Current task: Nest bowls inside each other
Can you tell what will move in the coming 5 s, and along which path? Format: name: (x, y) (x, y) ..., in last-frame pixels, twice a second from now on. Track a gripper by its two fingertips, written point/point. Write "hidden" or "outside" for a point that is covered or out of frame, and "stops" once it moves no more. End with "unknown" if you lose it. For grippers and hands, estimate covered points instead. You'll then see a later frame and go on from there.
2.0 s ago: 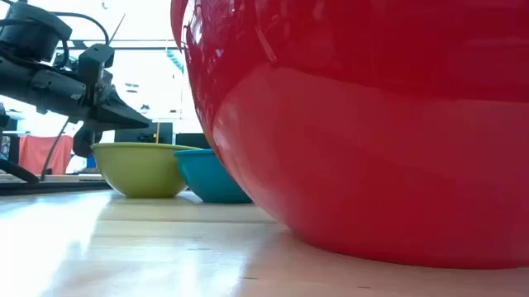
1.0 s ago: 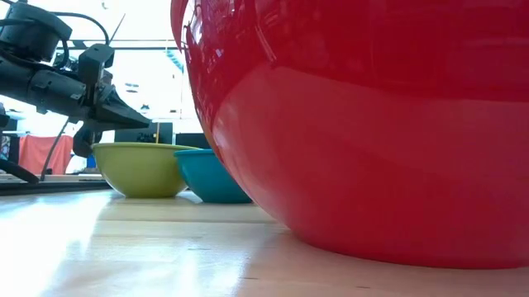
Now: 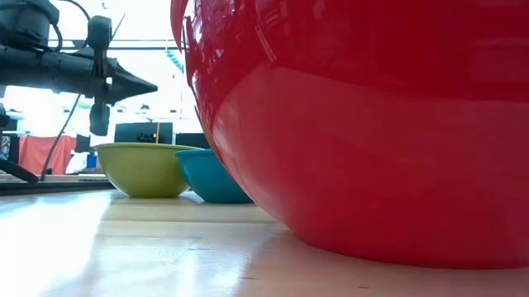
teal bowl: (225, 176) (225, 176) (225, 176) (225, 176) (225, 176) (225, 176) (225, 176) (225, 176) (222, 176) (218, 176) (209, 175)
robot's left gripper: (156, 86)/(156, 86) (153, 54)/(153, 54) (145, 22)/(145, 22) (155, 59)/(156, 42) (150, 71)/(155, 51) (153, 92)/(162, 74) (183, 91)/(194, 73) stops
robot's right gripper: (398, 101)/(399, 103) (402, 58)/(403, 62) (405, 55)/(405, 60) (363, 47)/(364, 52) (317, 44)/(321, 60) (324, 92)/(338, 99) (343, 126)/(358, 129) (330, 148)/(345, 153) (331, 163)/(339, 165) (332, 163)/(333, 163) (319, 153)/(320, 153)

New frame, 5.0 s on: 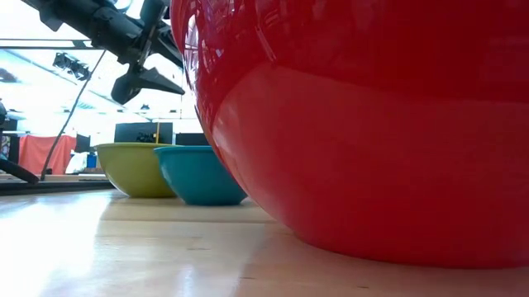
robot's left gripper: (184, 90)/(193, 70) (188, 82)/(197, 61) (198, 30)/outside outside (186, 10)/outside (187, 15)/outside (177, 60)/(174, 33) (175, 80)/(178, 60) (135, 112)/(143, 104) (117, 129)/(127, 124) (126, 149)/(138, 143)
robot's right gripper: (319, 153)/(320, 153) (309, 124)/(310, 124) (303, 60)/(304, 61) (337, 30)/(338, 32) (357, 90)/(357, 91) (364, 111)/(364, 112) (363, 103)/(366, 114) (347, 67)/(352, 81) (329, 59)/(335, 74) (326, 61)/(332, 77) (325, 66)/(329, 80)

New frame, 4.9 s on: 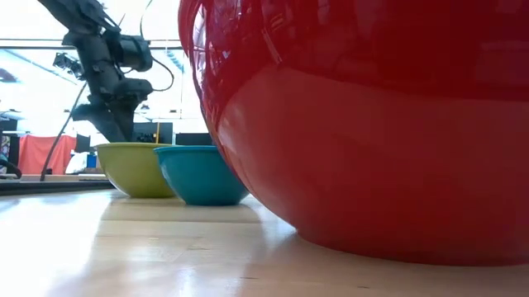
lime green bowl: (151, 170) (152, 170) (150, 170) (153, 171) (185, 127) (206, 51) (219, 5) hidden hidden hidden hidden
robot's left gripper: (120, 145)/(131, 139) (124, 167)/(135, 163) (130, 168)/(132, 167) (134, 165)/(134, 165) (164, 124)/(165, 124) (200, 75)/(200, 74) (225, 44)/(225, 43) (288, 5)/(289, 3) (338, 32)/(340, 30) (323, 71)/(325, 69) (310, 107)/(311, 105)
robot's right gripper: (325, 65)/(330, 79) (324, 66)/(329, 80) (321, 69)/(326, 82) (321, 69)/(326, 82) (323, 51)/(329, 65) (343, 46)/(349, 57) (365, 44)/(372, 53) (397, 56)/(403, 67) (403, 41)/(408, 54) (403, 34)/(408, 49) (397, 33)/(401, 47)

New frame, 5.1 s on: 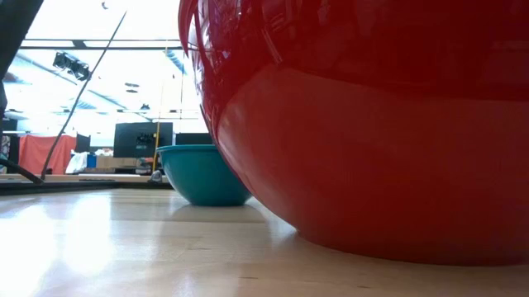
teal bowl: (213, 175) (213, 175) (213, 175) (213, 175) (213, 175) (213, 175) (213, 175) (184, 175) (241, 87) hidden hidden
robot's left gripper: (312, 108)/(313, 107) (306, 116)/(318, 103) (305, 90)/(320, 69) (247, 84)/(253, 75) (219, 139)/(224, 133) (202, 160)/(206, 154) (187, 174)/(187, 172) (184, 169)/(184, 169) (220, 96)/(220, 95) (248, 44)/(248, 43) (296, 5)/(296, 2)
robot's right gripper: (395, 34)/(400, 48) (395, 35)/(400, 48) (395, 34)/(400, 48) (392, 32)/(397, 46) (386, 29)/(391, 43) (381, 31)/(387, 45) (374, 36)/(380, 50) (373, 36)/(379, 50) (372, 34)/(378, 48) stops

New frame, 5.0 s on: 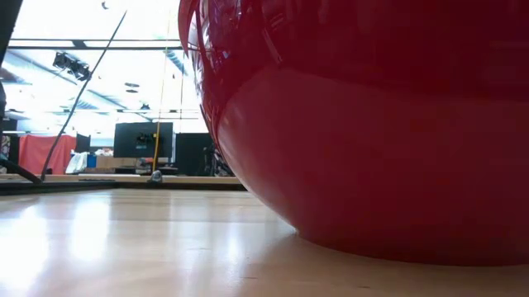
robot's left gripper: (296, 5)/(296, 2) (329, 14)/(330, 12) (314, 99)/(315, 98) (305, 121)/(313, 114) (291, 96)/(304, 81) (236, 59)/(238, 56) (172, 68)/(176, 64) (168, 68)/(170, 63) (185, 57)/(187, 51) (204, 42)/(207, 33) (210, 39)/(215, 31)
robot's right gripper: (374, 31)/(379, 46) (375, 28)/(379, 44) (386, 9)/(387, 29) (386, 0)/(386, 21) (394, 70)/(398, 83) (371, 136)/(376, 141) (367, 179)/(371, 180) (353, 184)/(353, 184) (336, 139)/(336, 139) (327, 49)/(328, 49) (340, 7)/(340, 9)

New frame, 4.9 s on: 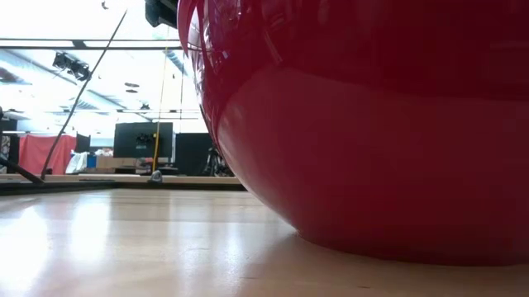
robot's left gripper: (208, 40)/(212, 33) (211, 40)/(217, 33) (212, 40)/(218, 33) (212, 40)/(218, 33) (212, 31)/(216, 21) (173, 28)/(174, 12) (136, 50)/(136, 33) (129, 69)/(128, 53) (137, 91)/(138, 74) (139, 96)/(140, 78) (140, 97)/(140, 81)
robot's right gripper: outside/(343, 1) (357, 64)/(357, 66) (357, 120)/(356, 121) (355, 97)/(353, 114) (326, 24)/(328, 44) outside/(334, 15) (363, 5)/(362, 22) (378, 48)/(377, 63) (384, 61)/(384, 74) (387, 73)/(386, 87) (386, 91)/(388, 103)

